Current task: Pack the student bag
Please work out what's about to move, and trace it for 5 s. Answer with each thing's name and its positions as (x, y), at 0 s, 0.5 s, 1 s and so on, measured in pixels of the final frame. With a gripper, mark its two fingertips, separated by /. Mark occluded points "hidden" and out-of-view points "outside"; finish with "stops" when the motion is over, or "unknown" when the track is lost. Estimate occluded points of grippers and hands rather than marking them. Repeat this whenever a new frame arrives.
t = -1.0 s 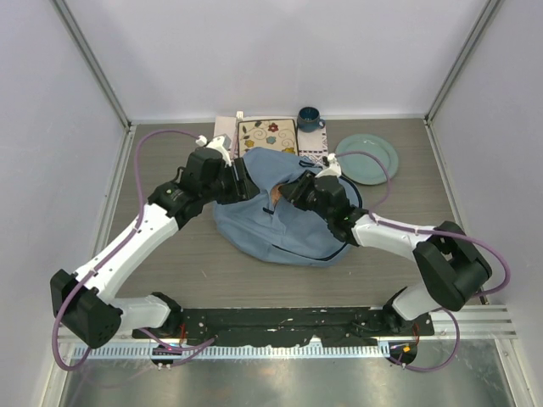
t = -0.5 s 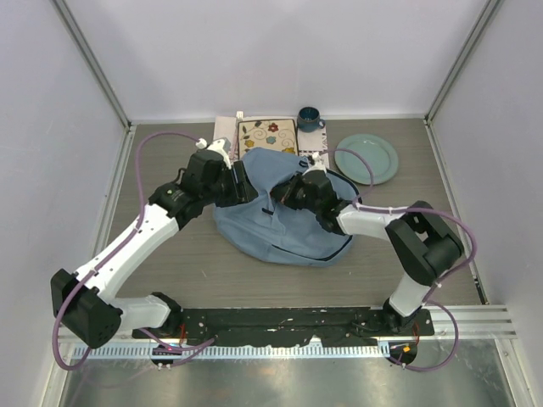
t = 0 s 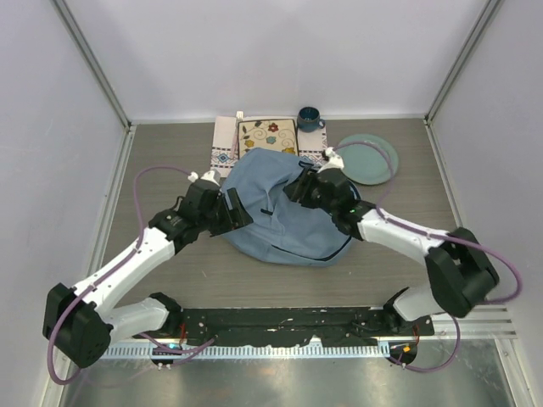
blue backpack: (288, 209) (289, 209) (286, 211) (269, 224) stops
robot's left gripper: (233, 226)/(252, 219) (239, 222)/(257, 210) (245, 215)/(245, 215) (216, 189)/(223, 180) (224, 221)/(233, 209) (226, 224)/(236, 212) (227, 226)/(237, 213) (231, 225)/(239, 215) (235, 227)/(241, 221) (239, 228)/(243, 224) (240, 227)/(243, 224)
robot's right gripper: (285, 188)/(297, 192) (298, 171)/(316, 177) (309, 186)/(309, 186) (302, 209)/(308, 211) (267, 173)/(268, 173) (258, 199)/(258, 199) (253, 189)/(261, 188) (240, 203)/(251, 202) (239, 209)/(250, 208) (246, 212)/(248, 211) (250, 210)/(251, 210)

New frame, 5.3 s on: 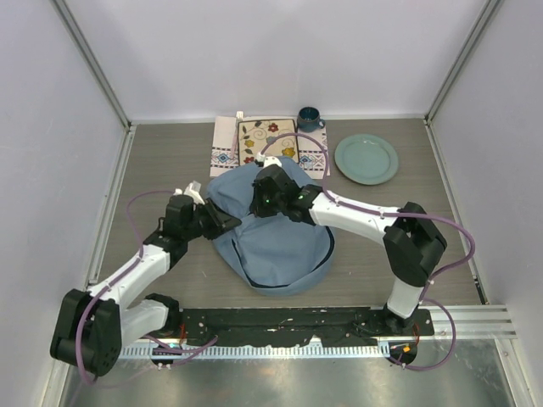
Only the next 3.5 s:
blue backpack: (271, 226) (267, 227) stops
robot's left gripper: (235, 223)/(238, 220) (229, 222)/(231, 219) (221, 222)/(224, 219) (217, 218)/(220, 216) (226, 211)/(228, 209) (191, 212)/(213, 200) (162, 231)/(187, 214) (156, 228)/(181, 210)
robot's right gripper: (253, 208)/(253, 208) (264, 202)/(264, 202) (288, 194)/(288, 194) (304, 201)/(304, 201) (313, 200)/(314, 200) (330, 189)/(352, 196) (358, 189)/(381, 203) (376, 196)/(402, 207)

